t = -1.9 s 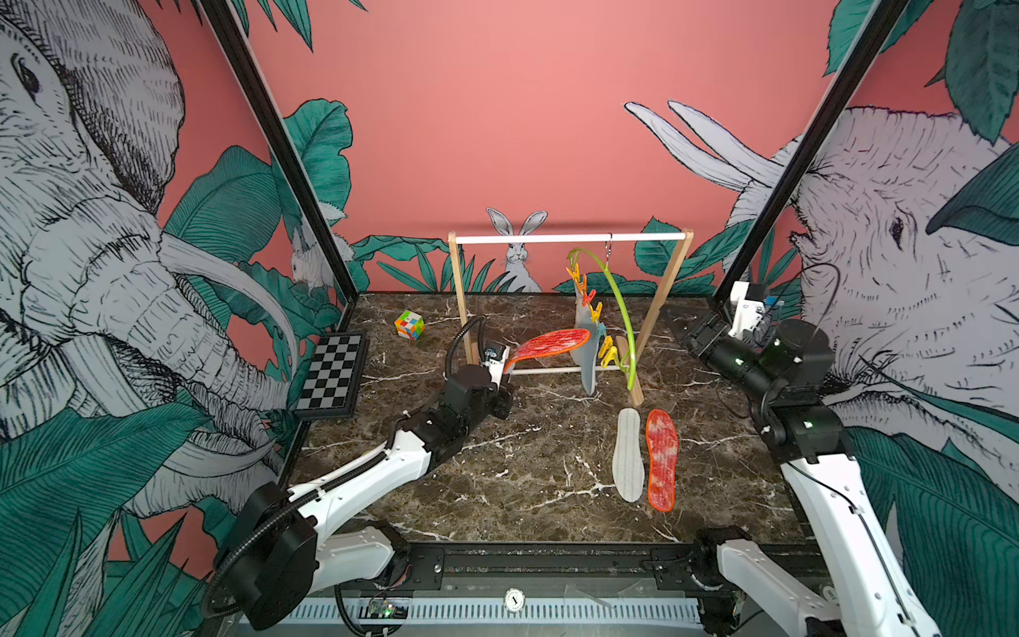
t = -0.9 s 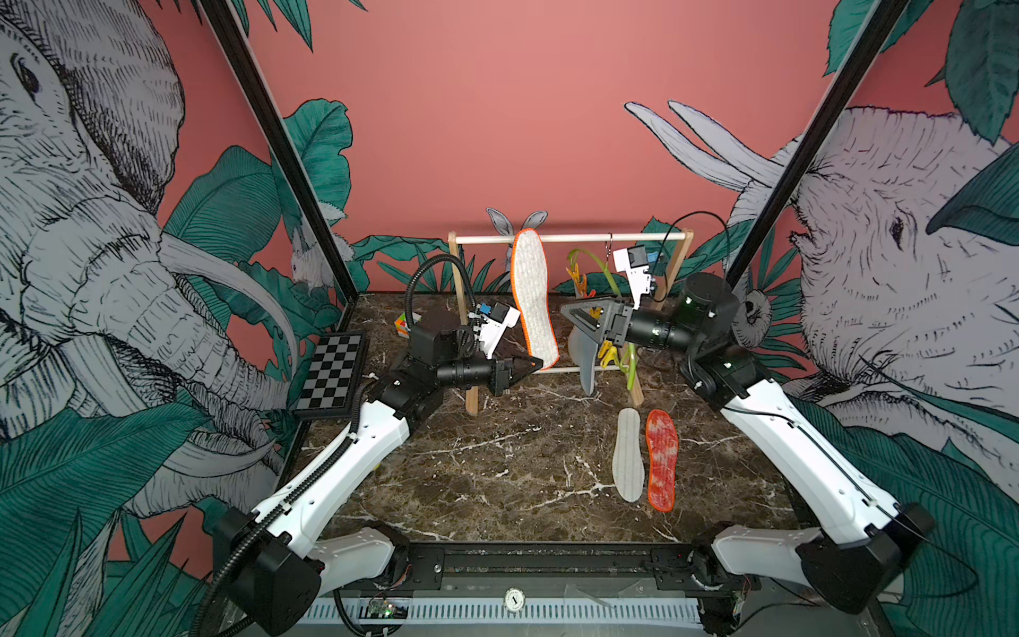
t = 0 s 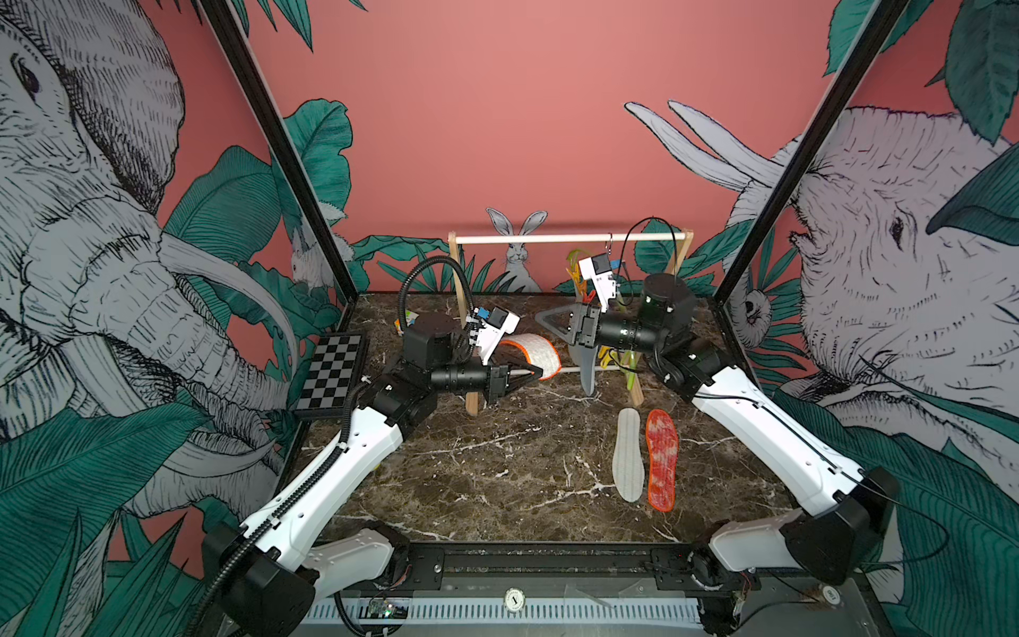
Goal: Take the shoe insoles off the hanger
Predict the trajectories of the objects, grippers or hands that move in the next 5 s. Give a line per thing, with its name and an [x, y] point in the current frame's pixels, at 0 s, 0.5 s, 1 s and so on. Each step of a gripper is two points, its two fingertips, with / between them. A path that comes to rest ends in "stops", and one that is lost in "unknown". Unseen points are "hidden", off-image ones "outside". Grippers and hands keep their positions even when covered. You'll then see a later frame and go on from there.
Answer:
red insole with white underside: [530, 354] [525, 345] [519, 336] [514, 328] [522, 332] [524, 381] [562, 437] [586, 439] [599, 438] [595, 445] [594, 447]
robot's left gripper: [541, 372]/[542, 373] [533, 370]/[533, 372] [533, 369]/[534, 371] [533, 370]/[534, 371] [517, 355]/[537, 378] [436, 388]/[478, 390] [400, 426]/[443, 415] [410, 428]/[450, 418] [426, 428]/[464, 420] stops
robot's right gripper: [534, 318]/[543, 318] [535, 328]/[547, 333] [527, 324]/[532, 331] [527, 328]/[529, 331] [530, 334]/[531, 334] [527, 384]/[529, 384] [547, 444]/[548, 443] [584, 443]/[585, 442] [598, 446]/[601, 445] [586, 452]/[592, 450] [573, 452]/[589, 448]

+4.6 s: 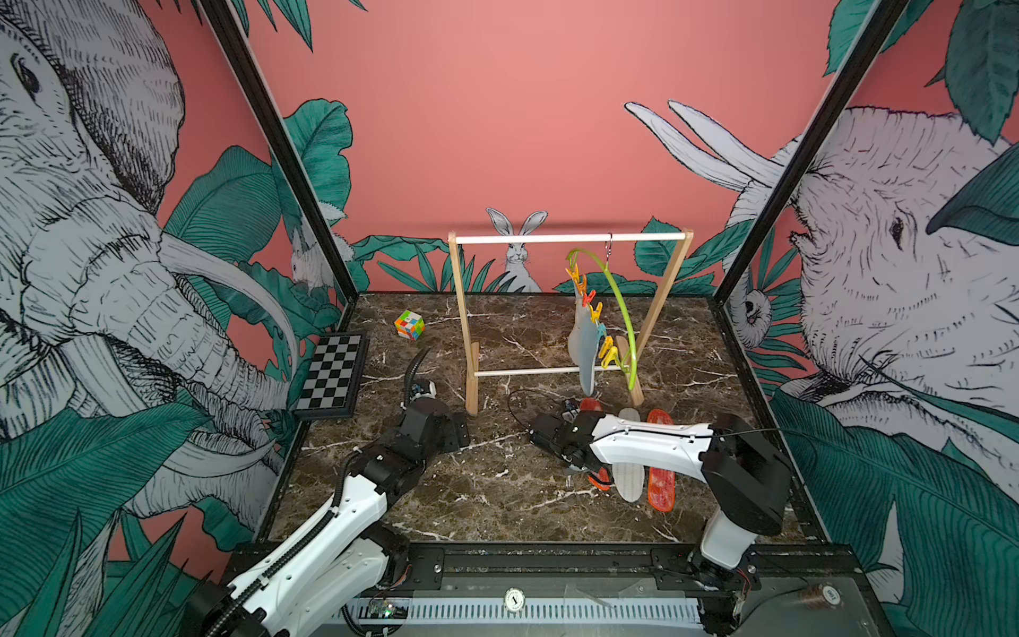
blue-grey insole: [586, 355] [586, 355] [586, 355] [586, 355] [586, 355] [586, 355] [586, 355] [586, 355] [586, 352] [575, 343] [559, 333]
robot's left gripper: [427, 426]/[464, 419] [430, 419]/[467, 413] [465, 406]/[500, 411] [502, 391]/[534, 406] [535, 381]/[566, 402] [563, 381]/[592, 401] [574, 377]/[602, 391] [572, 376]/[598, 385] [574, 378]/[592, 383] [562, 382]/[566, 383] [540, 376]/[542, 376]
robot's right gripper: [584, 454]/[592, 452] [568, 448]/[587, 443] [548, 397]/[577, 387] [618, 324]/[659, 317] [667, 315]/[703, 326] [645, 365]/[664, 384] [648, 378]/[667, 398] [652, 377]/[667, 398] [652, 370]/[663, 390] [650, 365]/[658, 384] [630, 344]/[638, 364]

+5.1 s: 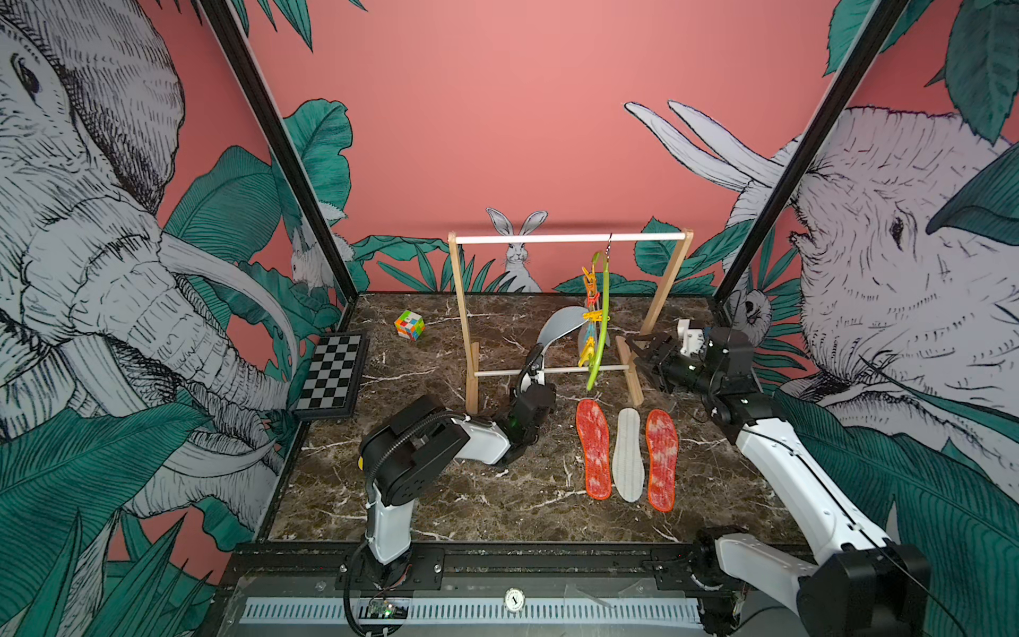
blue-grey insole: [556, 331] [556, 333] [554, 331] [555, 331] [553, 332] [550, 335] [547, 337] [522, 333] [525, 334] stops
robot's left gripper: [538, 372]/[540, 373] [536, 373]/[539, 374] [536, 373]/[538, 374] [535, 373]/[537, 373] [535, 372]/[537, 372] [528, 375]/[530, 376] [523, 378]/[525, 379] [518, 381]/[521, 382] [518, 381]/[520, 381] [524, 381]/[526, 382] [515, 375]/[517, 376]
robot's right gripper: [626, 340]/[634, 359] [611, 314]/[615, 333] [606, 300]/[609, 319] [601, 304]/[605, 319] [601, 305]/[603, 314] [599, 307]/[601, 314] [596, 308]/[597, 313] [593, 305]/[596, 316] [601, 300]/[608, 321] [629, 323]/[638, 344] [624, 310]/[635, 320]

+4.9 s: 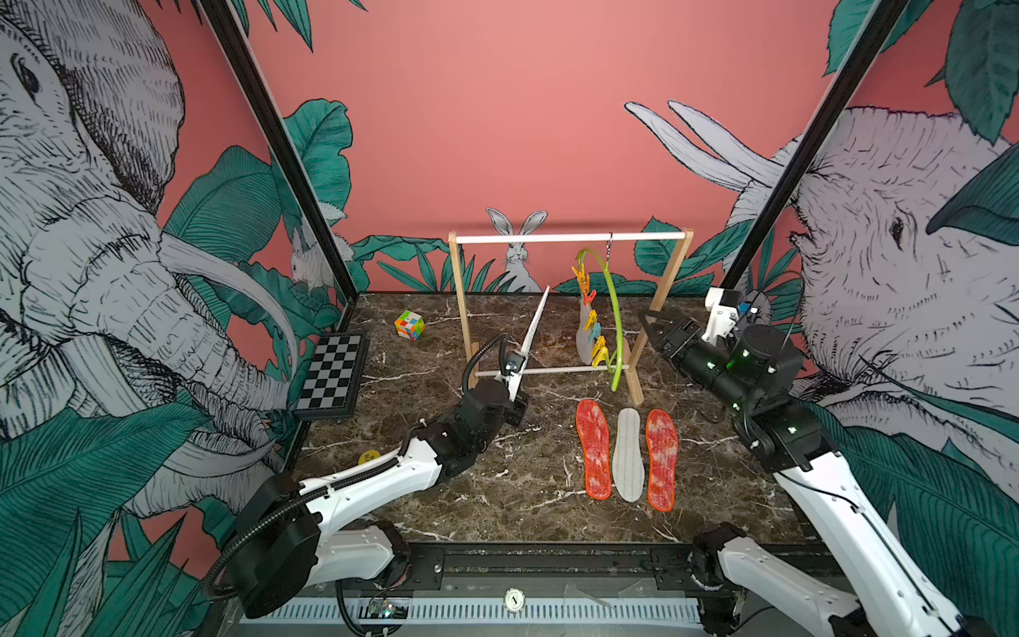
blue-grey insole: [532, 331] [525, 326] [519, 321] [513, 315] [518, 321] [524, 326] [521, 339] [513, 349] [514, 355] [517, 371] [532, 416]
robot's left gripper: [517, 377]/[520, 378] [502, 364]/[504, 365] [495, 364]/[497, 365] [493, 368]/[495, 370] [483, 366]/[503, 375] [475, 369]/[508, 387] [495, 365]/[514, 378] [497, 362]/[513, 374] [505, 367]/[507, 368] [505, 385]/[506, 386] [528, 434]/[528, 434]
robot's right gripper: [638, 313]/[648, 326] [531, 341]/[551, 340] [503, 326]/[521, 327] [504, 322]/[513, 322] [515, 320]/[517, 320] [537, 323]/[538, 323] [535, 336]/[536, 336] [528, 343]/[529, 343] [527, 342]/[528, 342] [544, 338]/[561, 333] [633, 318]/[672, 311]

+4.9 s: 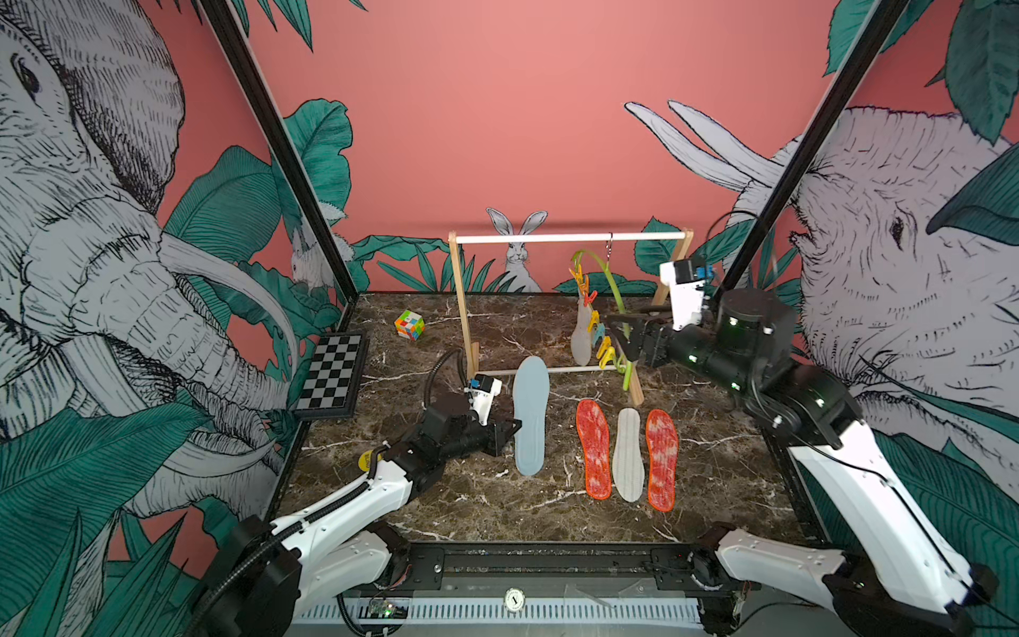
blue-grey insole: [530, 414] [540, 424] [550, 435] [557, 443] stops
robot's left gripper: [521, 425]/[522, 426] [536, 443]/[537, 443] [543, 450]/[544, 450] [550, 450]/[551, 450] [535, 451]/[558, 450] [517, 419]/[544, 425] [523, 380]/[557, 399] [545, 363]/[578, 382] [561, 352]/[594, 365] [567, 345]/[599, 353] [569, 348]/[588, 352]
robot's right gripper: [608, 318]/[640, 311] [667, 342]/[714, 343] [669, 375]/[711, 383] [666, 376]/[705, 386] [661, 377]/[698, 389] [647, 371]/[676, 385] [629, 363]/[648, 376] [619, 353]/[635, 366] [622, 355]/[644, 371] [639, 365]/[663, 383] [638, 365]/[660, 382]

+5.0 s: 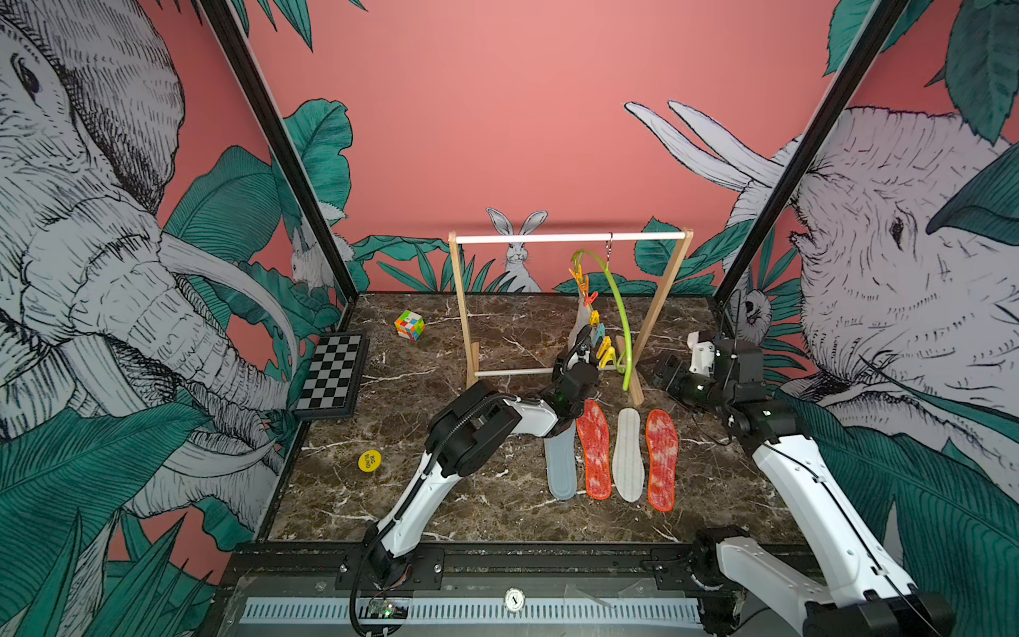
beige insole: [581, 331] [580, 325] [572, 318] [559, 319] [551, 322] [549, 320] [546, 318] [544, 318] [542, 320] stops
grey insole: [584, 314] [592, 313] [599, 315] [600, 320] [583, 317] [577, 316] [573, 315] [573, 315] [570, 315] stops
robot's left gripper: [569, 348]/[588, 352] [561, 356]/[564, 357] [545, 347]/[546, 347] [529, 347]/[530, 347] [522, 348]/[523, 348] [520, 345]/[521, 345] [517, 344]/[518, 344] [514, 346]/[515, 346] [514, 345]/[515, 345] [513, 347]/[514, 347] [508, 354]/[509, 354]
robot's right gripper: [638, 365]/[660, 382] [635, 361]/[655, 378] [629, 349]/[643, 367] [614, 332]/[623, 346] [600, 311]/[609, 330] [592, 297]/[599, 316] [588, 295]/[593, 309] [587, 297]/[590, 307] [585, 292]/[587, 301] stops

